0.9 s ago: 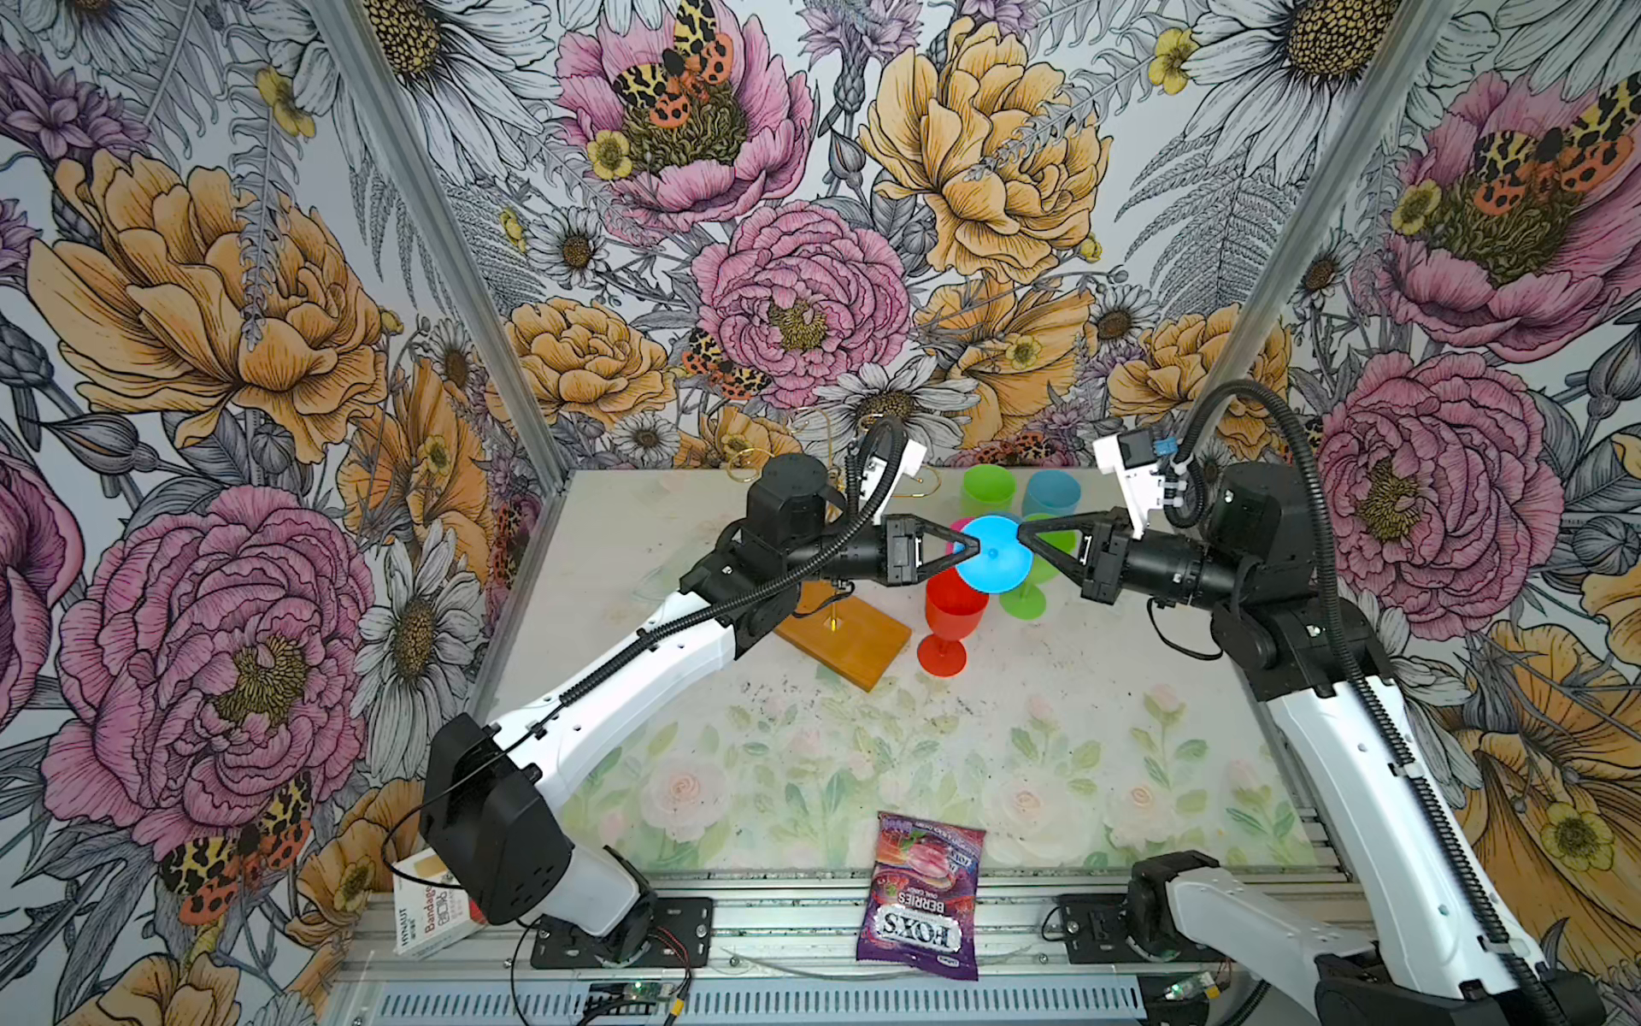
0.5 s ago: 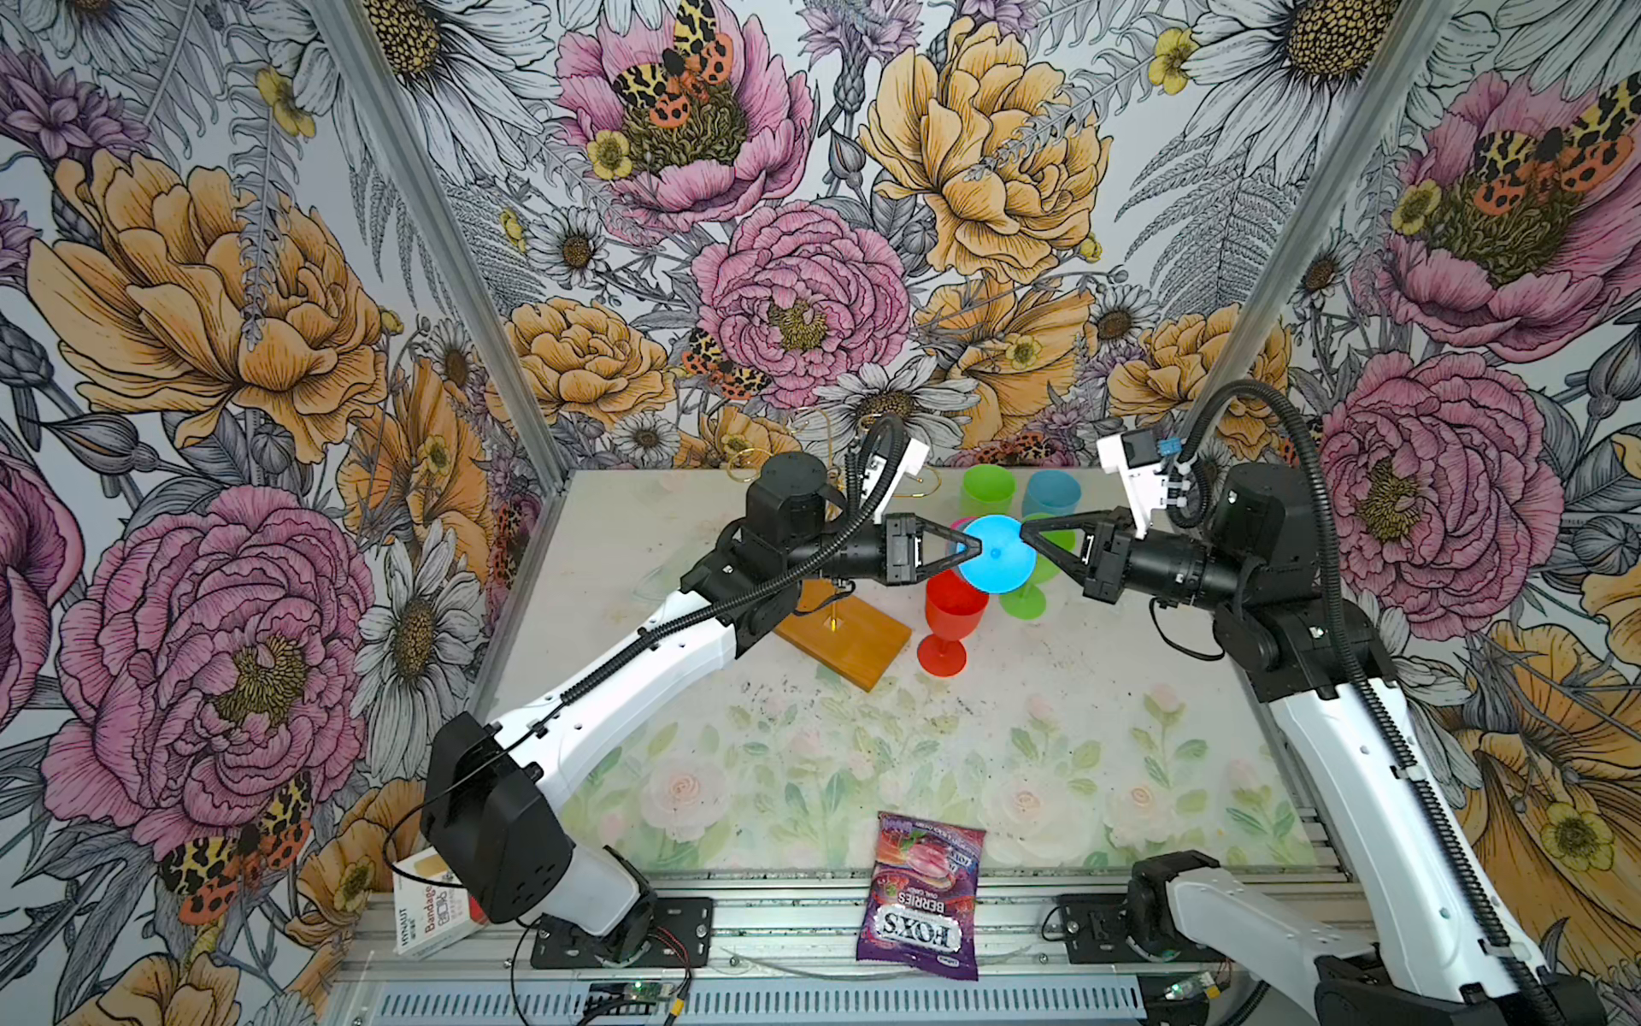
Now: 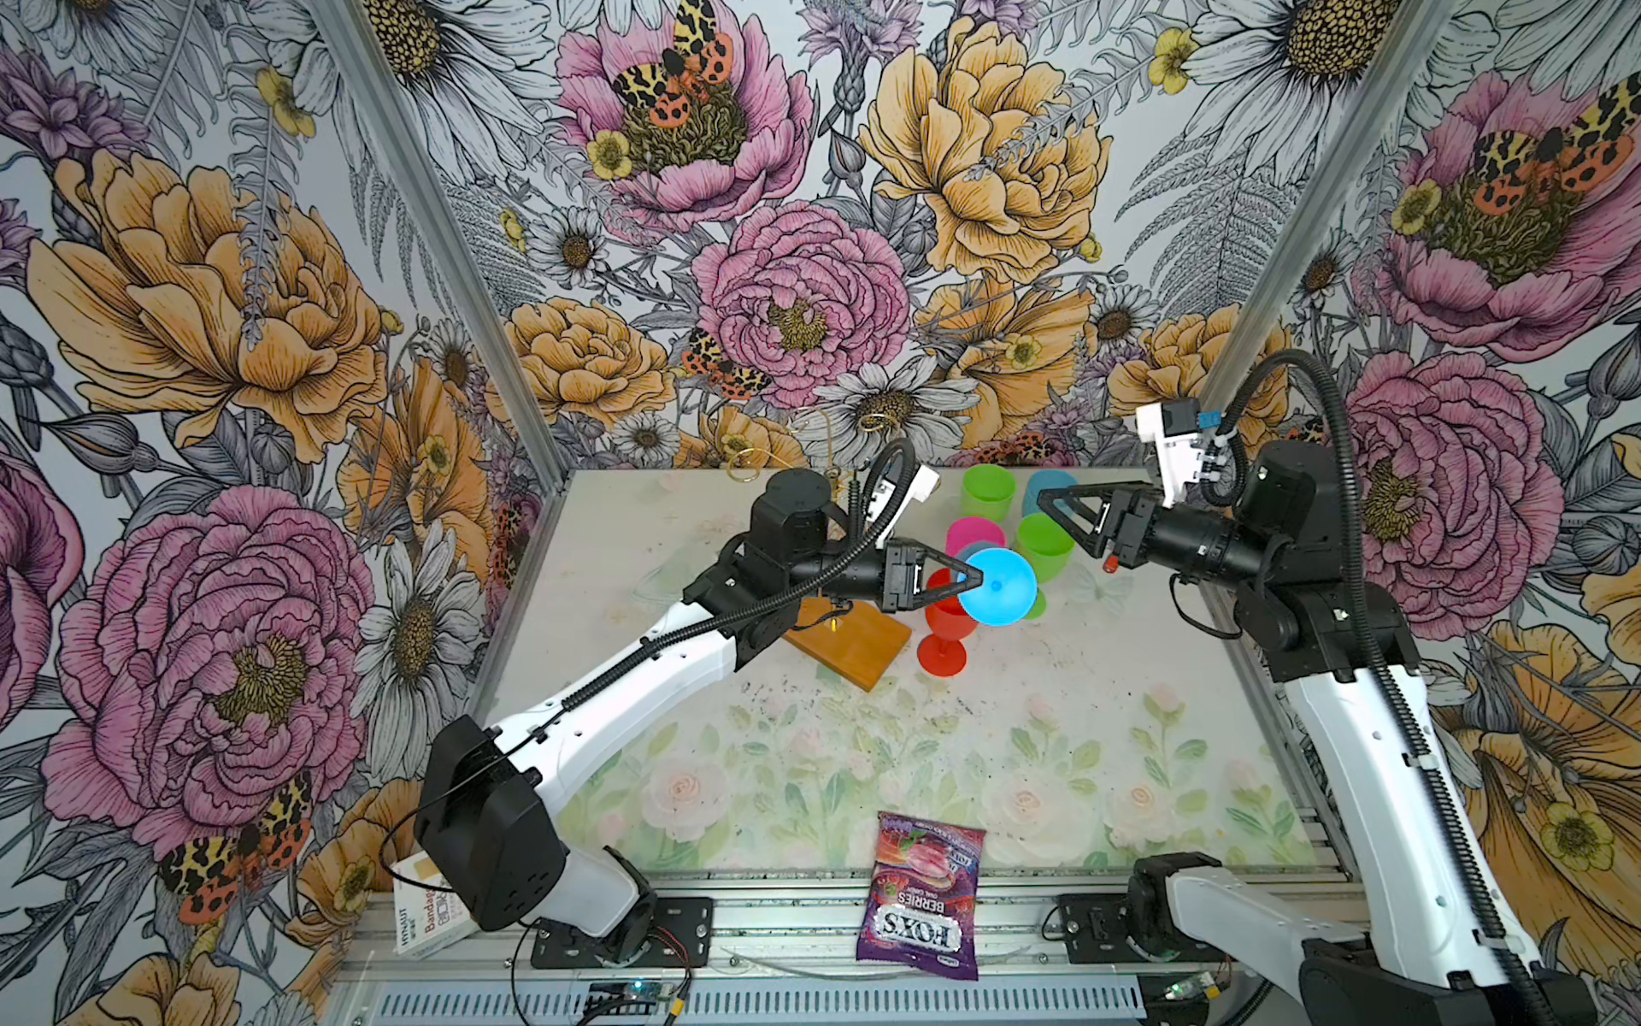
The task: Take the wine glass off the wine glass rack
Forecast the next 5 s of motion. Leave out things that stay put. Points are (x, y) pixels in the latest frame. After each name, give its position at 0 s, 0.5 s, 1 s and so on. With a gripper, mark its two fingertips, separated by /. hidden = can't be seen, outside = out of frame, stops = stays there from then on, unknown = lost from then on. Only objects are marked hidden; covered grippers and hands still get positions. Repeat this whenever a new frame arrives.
blue plastic wine glass: (997, 585) (987, 623) (949, 654) (959, 650) (962, 643) (965, 640) (970, 634) (999, 629) (1013, 616) (1022, 601) (1022, 605)
robot's left gripper: (981, 579)/(982, 580) (978, 688)/(979, 692) (940, 733)/(940, 737) (933, 733)/(933, 735) (928, 715)/(927, 717) (926, 710)/(925, 712) (931, 697)/(919, 718) (917, 668)/(921, 734) (829, 619)/(887, 683) (784, 623)/(848, 668) (771, 630)/(834, 672)
robot's right gripper: (1040, 497)/(1064, 495) (1037, 540)/(1079, 556) (1030, 563)/(1067, 578) (986, 576)/(1021, 585) (991, 595)/(1014, 600) (997, 602)/(1005, 603) (1008, 598)/(1008, 598) (1039, 594)/(1039, 594) (1086, 596)/(1087, 596) (1067, 575)/(1068, 575) (1061, 579)/(1061, 579)

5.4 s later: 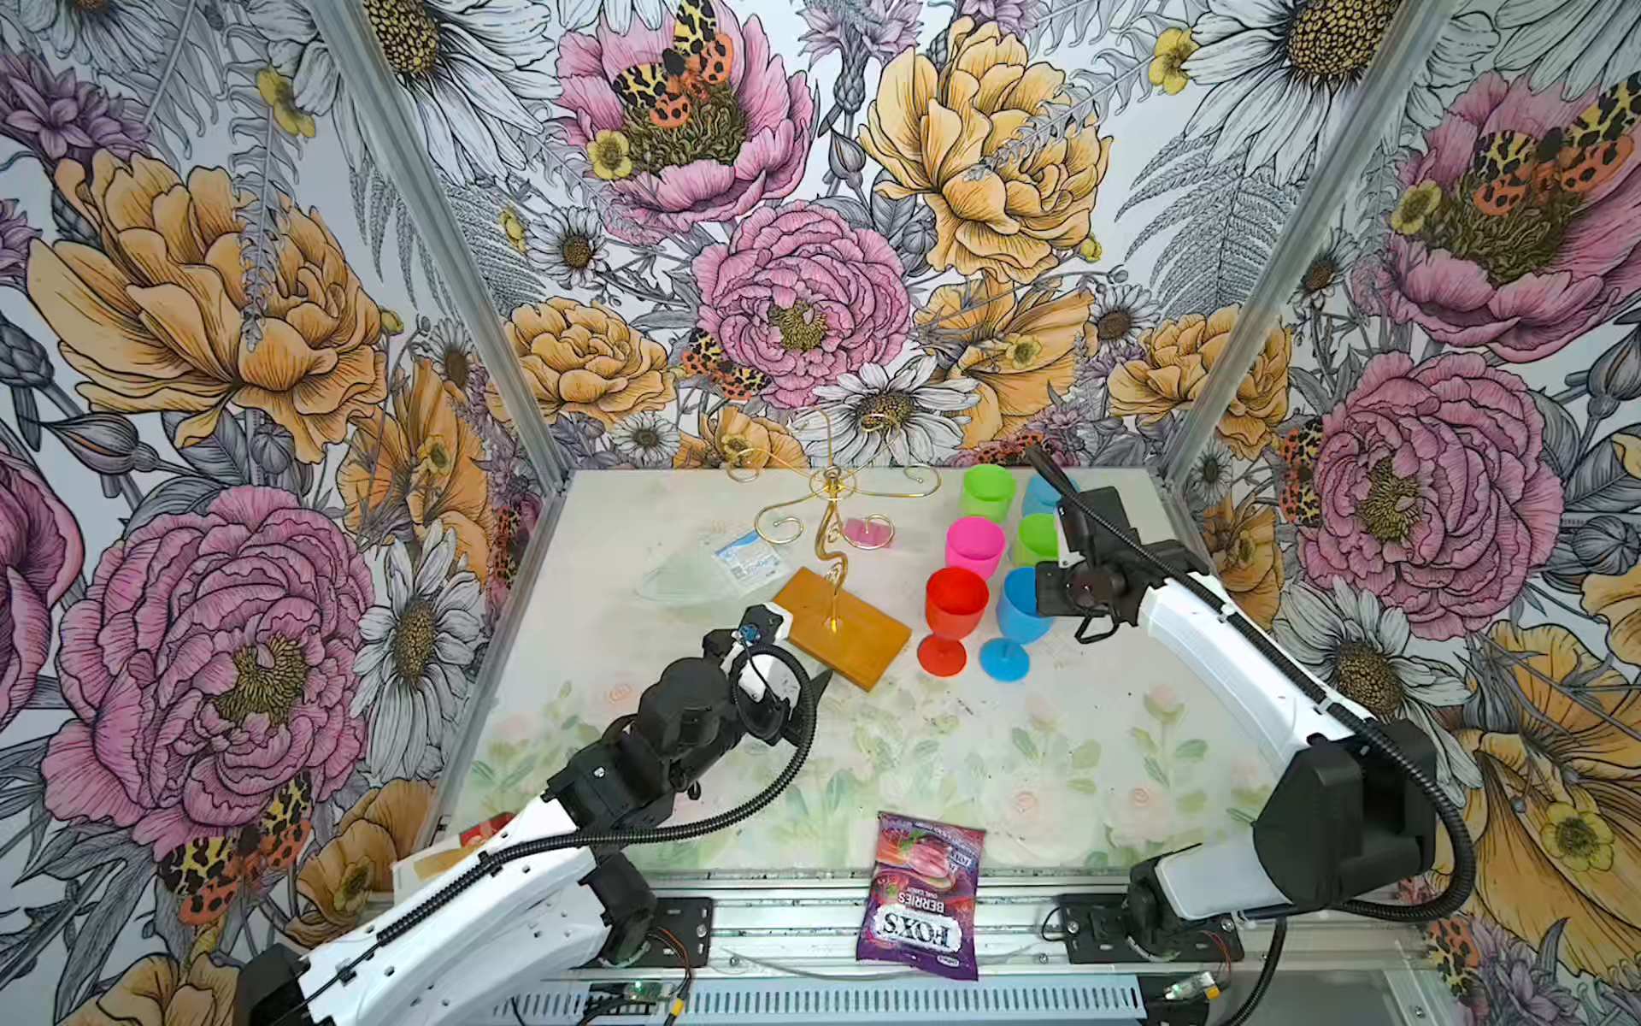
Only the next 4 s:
robot's left gripper: (764, 631)/(828, 672) (759, 632)/(823, 672) (737, 619)/(804, 653) (680, 604)/(752, 617) (636, 605)/(706, 603) (620, 618)/(686, 611) (607, 604)/(672, 594) stops
robot's right gripper: (1056, 592)/(1056, 592) (1049, 595)/(1054, 595) (1045, 586)/(1071, 587) (1078, 561)/(1138, 569) (1086, 604)/(1147, 616) (1088, 604)/(1148, 618) (1087, 592)/(1148, 605) (1074, 589)/(1137, 597) (1073, 590)/(1136, 597)

